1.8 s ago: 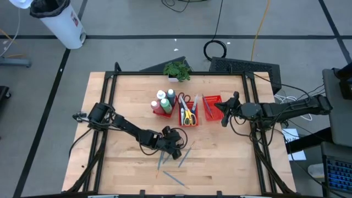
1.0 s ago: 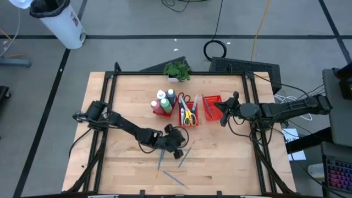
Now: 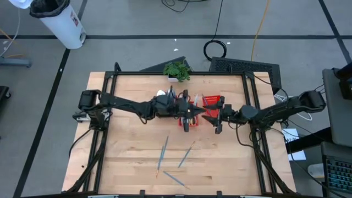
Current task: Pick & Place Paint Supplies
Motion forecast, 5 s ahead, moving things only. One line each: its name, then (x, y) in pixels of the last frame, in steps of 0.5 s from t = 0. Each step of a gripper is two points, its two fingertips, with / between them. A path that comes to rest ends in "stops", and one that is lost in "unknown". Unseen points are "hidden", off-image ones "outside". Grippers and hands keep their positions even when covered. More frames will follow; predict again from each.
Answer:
blue paintbrush: (200, 111) (201, 111) (204, 110) (212, 106) stops
robot's left gripper: (206, 111)/(206, 111) (206, 110)/(206, 110) (205, 111)/(205, 111) (193, 104)/(194, 110) (188, 112)/(190, 119) (187, 112)/(189, 119) (187, 122)/(188, 129) (174, 153)/(171, 161) (169, 175)/(165, 182) (169, 170)/(166, 174) (167, 168)/(167, 168)
robot's right gripper: (202, 115)/(203, 106) (194, 117)/(194, 109) (192, 114)/(192, 114) (203, 100)/(203, 100) (216, 104)/(216, 104) (215, 107)/(216, 106) (210, 105)/(212, 99) (207, 130)/(206, 122) (203, 145)/(202, 136) stops

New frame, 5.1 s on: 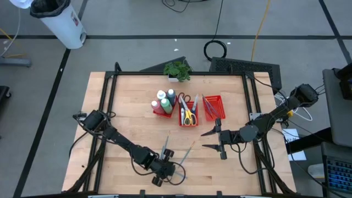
blue paintbrush: (178, 174) (183, 165) (188, 156) (194, 148) (196, 145) (197, 145) (206, 129) (215, 109) (215, 107) (213, 107) (212, 107)
robot's left gripper: (168, 168)/(168, 168) (168, 161)/(168, 161) (180, 152)/(180, 152) (188, 146)/(188, 146) (189, 145)/(189, 145) (189, 144)/(189, 144) (184, 134)/(184, 138) (175, 133)/(176, 140) (177, 132)/(178, 138) stops
robot's right gripper: (202, 145)/(201, 136) (203, 142)/(202, 133) (202, 139)/(202, 131) (209, 148)/(208, 139) (213, 151)/(212, 142) (212, 147)/(212, 146) (212, 137)/(212, 137) (226, 102)/(226, 102) (221, 105)/(221, 105) (215, 103)/(215, 102) (208, 96)/(212, 89)

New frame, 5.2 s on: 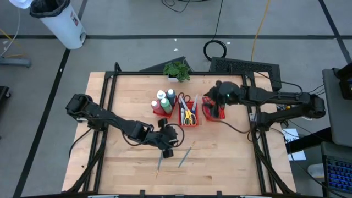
blue paintbrush: (186, 155) (186, 155) (186, 155) (186, 154) (185, 154) (184, 149) (183, 144) (181, 139) (183, 140) (188, 136) (193, 131)
robot's left gripper: (177, 134)/(179, 140) (185, 144)/(187, 151) (187, 144)/(189, 154) (182, 145)/(184, 150) (183, 150)/(183, 151) (190, 152)/(190, 152) (186, 139)/(186, 139) (187, 139)/(187, 139) (187, 138)/(187, 138) (187, 139)/(187, 140) (186, 141)/(186, 141)
robot's right gripper: (202, 103)/(204, 95) (199, 131)/(198, 122) (201, 136)/(200, 126) (201, 136)/(200, 126) (203, 135)/(202, 125) (212, 131)/(211, 122) (202, 135)/(201, 126) (193, 142)/(191, 133) (190, 139)/(190, 138) (189, 140)/(189, 140) (201, 141)/(201, 134)

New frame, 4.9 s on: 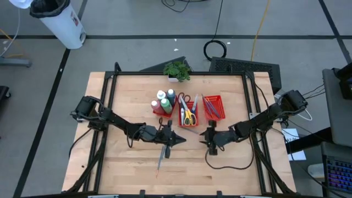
blue paintbrush: (193, 131) (193, 131) (194, 132) (193, 132) (191, 133) (197, 122) (209, 103) stops
robot's left gripper: (186, 141)/(186, 141) (186, 140)/(186, 142) (186, 140)/(186, 141) (186, 139)/(186, 140) (186, 139)/(186, 140) (187, 139)/(187, 140) (187, 141)/(187, 142) (187, 141)/(187, 142) (182, 156)/(181, 160) (170, 141)/(173, 149) (168, 132)/(171, 137)
robot's right gripper: (199, 141)/(199, 135) (204, 136)/(204, 132) (205, 137)/(205, 134) (204, 137)/(204, 134) (205, 135)/(205, 135) (204, 136)/(204, 136) (217, 110)/(217, 110) (218, 111)/(219, 110) (209, 115)/(212, 108) (211, 120)/(212, 112) (210, 120)/(211, 113)

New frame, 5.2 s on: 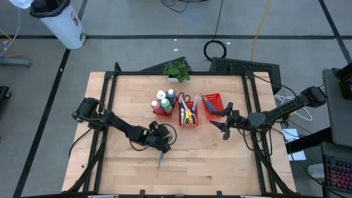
blue paintbrush: (166, 146) hidden hidden hidden hidden (185, 125) (185, 125) (186, 125) (194, 118) (204, 111) (212, 107)
blue paintbrush: (160, 161) (145, 164) (131, 167) (124, 169) (122, 169) stops
robot's left gripper: (168, 133)/(170, 137) (169, 136)/(169, 136) (175, 137)/(175, 137) (182, 138)/(182, 138) (188, 123)/(188, 123) (188, 124)/(188, 124) (188, 125)/(188, 125) (188, 125)/(188, 125) (187, 124)/(187, 129) (179, 133)/(180, 141) (178, 134)/(178, 141)
robot's right gripper: (210, 120)/(211, 113) (210, 120)/(211, 113) (210, 120)/(211, 113) (210, 120)/(211, 113) (208, 124)/(208, 116) (193, 128)/(193, 120) (189, 126)/(189, 121) (189, 124)/(189, 124) (190, 123)/(190, 123) (211, 106)/(211, 106) (217, 101)/(217, 101)

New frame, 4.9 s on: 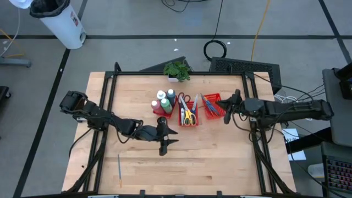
robot's left gripper: (178, 134)/(178, 141) (178, 134)/(179, 140) (178, 134)/(179, 140) (177, 135)/(178, 141) (144, 161)/(147, 166) (119, 178)/(123, 182) (117, 167)/(124, 168) (118, 166)/(124, 168) (126, 164)/(126, 165) (153, 147)/(153, 147) (184, 132)/(184, 132)
robot's right gripper: (216, 101)/(216, 101) (222, 101)/(222, 101) (217, 105)/(218, 103) (211, 97)/(215, 90) (209, 104)/(212, 96) (208, 103)/(211, 95) (208, 103)/(211, 95) (208, 105)/(211, 97) (208, 105)/(211, 97) (205, 111)/(206, 102) (202, 122)/(201, 113)

